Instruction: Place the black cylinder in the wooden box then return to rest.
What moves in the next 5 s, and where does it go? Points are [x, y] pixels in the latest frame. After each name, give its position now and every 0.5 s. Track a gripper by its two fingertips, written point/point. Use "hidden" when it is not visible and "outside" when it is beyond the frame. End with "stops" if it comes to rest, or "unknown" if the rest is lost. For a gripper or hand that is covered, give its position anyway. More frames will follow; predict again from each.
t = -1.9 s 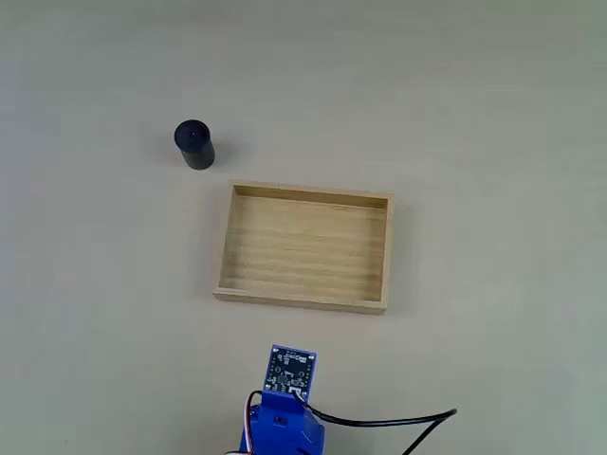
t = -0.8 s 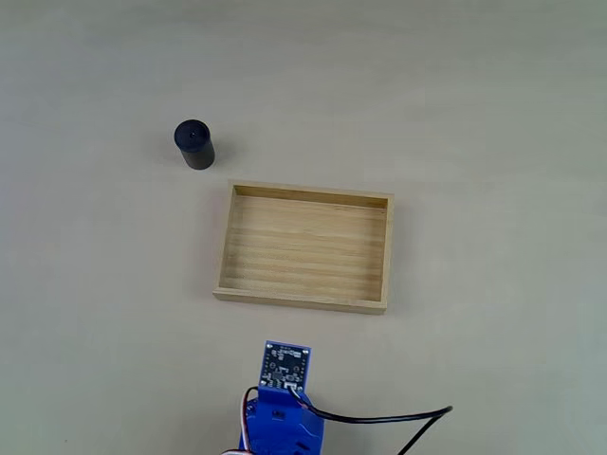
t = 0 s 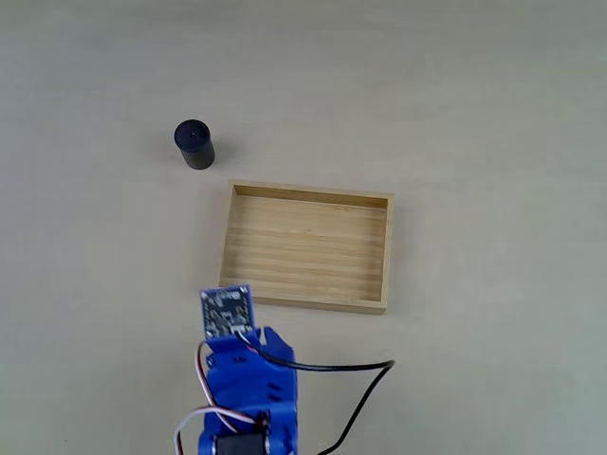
blue robot gripper: [257, 329]/[267, 328] [220, 268]/[252, 261] [198, 215]/[244, 206] [186, 182]/[234, 171] [181, 165]/[228, 155] [180, 156]/[226, 145] [181, 153]/[226, 143] [178, 150]/[222, 139] [173, 148]/[216, 136] [174, 145]/[217, 133] [178, 141]/[222, 130]

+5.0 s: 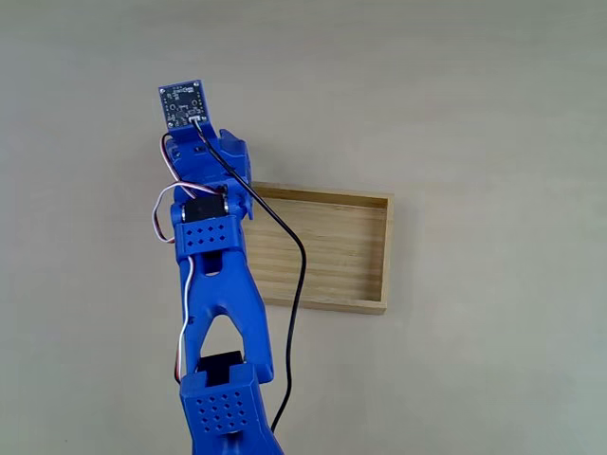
black cylinder: hidden hidden [203, 139] [198, 120] [198, 115] [218, 128] [272, 186] [288, 225] [290, 227] [300, 234] [306, 239]
blue robot gripper: [178, 141]/[222, 130] [182, 139]/[221, 129] [186, 137]/[221, 128] [180, 116]/[216, 108] [179, 111]/[218, 103] [198, 123]/[239, 118] [252, 177]/[294, 176] [268, 214]/[310, 215] [270, 218]/[312, 219] [282, 224]/[322, 227] [288, 229]/[328, 232]

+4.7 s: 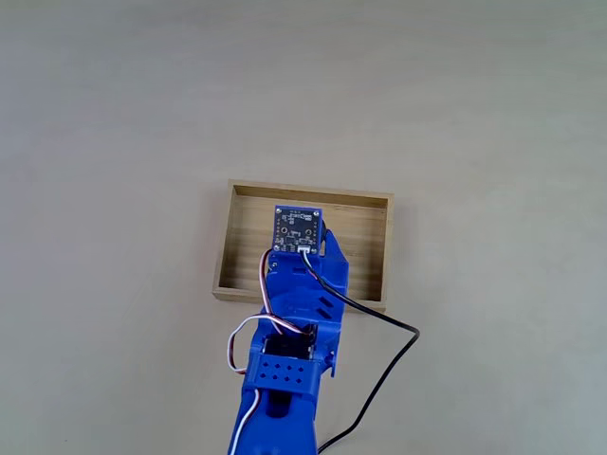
blue robot gripper: [289, 227]/[329, 230] [288, 231]/[327, 234] [286, 234]/[325, 237] [283, 230]/[324, 232] [279, 226]/[323, 228] [276, 222]/[321, 223] [278, 242]/[317, 244] [282, 296]/[305, 297] [286, 336]/[295, 337] [284, 359]/[293, 359] [281, 381]/[289, 382]

